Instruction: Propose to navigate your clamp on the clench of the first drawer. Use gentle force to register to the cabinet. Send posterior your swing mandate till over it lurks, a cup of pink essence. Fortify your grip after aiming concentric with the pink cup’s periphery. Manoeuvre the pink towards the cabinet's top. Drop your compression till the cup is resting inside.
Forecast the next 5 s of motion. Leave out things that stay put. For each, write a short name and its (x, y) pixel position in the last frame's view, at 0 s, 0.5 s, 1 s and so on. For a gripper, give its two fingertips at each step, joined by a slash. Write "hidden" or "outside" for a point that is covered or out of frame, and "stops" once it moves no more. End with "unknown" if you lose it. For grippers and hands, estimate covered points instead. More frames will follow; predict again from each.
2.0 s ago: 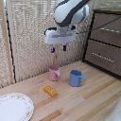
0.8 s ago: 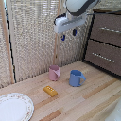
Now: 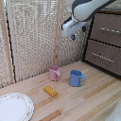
gripper: (84, 32)/(75, 39) (89, 30)/(80, 38) (94, 27)/(86, 37) (99, 25)/(92, 35) (103, 22)/(97, 33) (105, 21)/(100, 33) (108, 25)/(103, 37) (113, 26)/(107, 37) (115, 27)/(110, 38) (111, 30)/(109, 34) (109, 30)/(108, 32)

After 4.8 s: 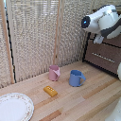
brown fabric drawer with metal handle: (107, 28) (106, 30) (105, 31) (103, 33) (102, 34) stops
gripper: (110, 30)/(109, 32) (106, 31)/(105, 33) (103, 32)/(102, 34) (96, 35)/(96, 36) (94, 36)/(93, 38) (93, 30)/(91, 38) (92, 31)/(88, 42) (94, 36)/(87, 46) (95, 40)/(87, 49) (94, 40)/(85, 49) (83, 41)/(75, 49)

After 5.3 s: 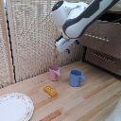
pink cup: (54, 73) (54, 73) (54, 73) (54, 73) (54, 73) (54, 73) (54, 73) (52, 73) (52, 65) (55, 53) (58, 40)
gripper: (77, 45)/(69, 52) (73, 50)/(64, 56) (67, 53)/(59, 58) (65, 59)/(56, 64) (62, 65)/(54, 70) (62, 69)/(54, 73) (59, 70)/(54, 73) (56, 71)/(56, 71) (56, 63)/(56, 64) (58, 53)/(58, 53) (63, 41)/(62, 41)

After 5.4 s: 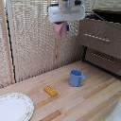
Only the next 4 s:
pink cup: (61, 30) (68, 17) (74, 4) (86, 0) hidden hidden (106, 3) hidden hidden
gripper: (67, 31)/(66, 31) (73, 18)/(72, 18) (82, 3)/(81, 3) outside outside outside (113, 9)/(112, 9) (113, 16)/(111, 16) unknown

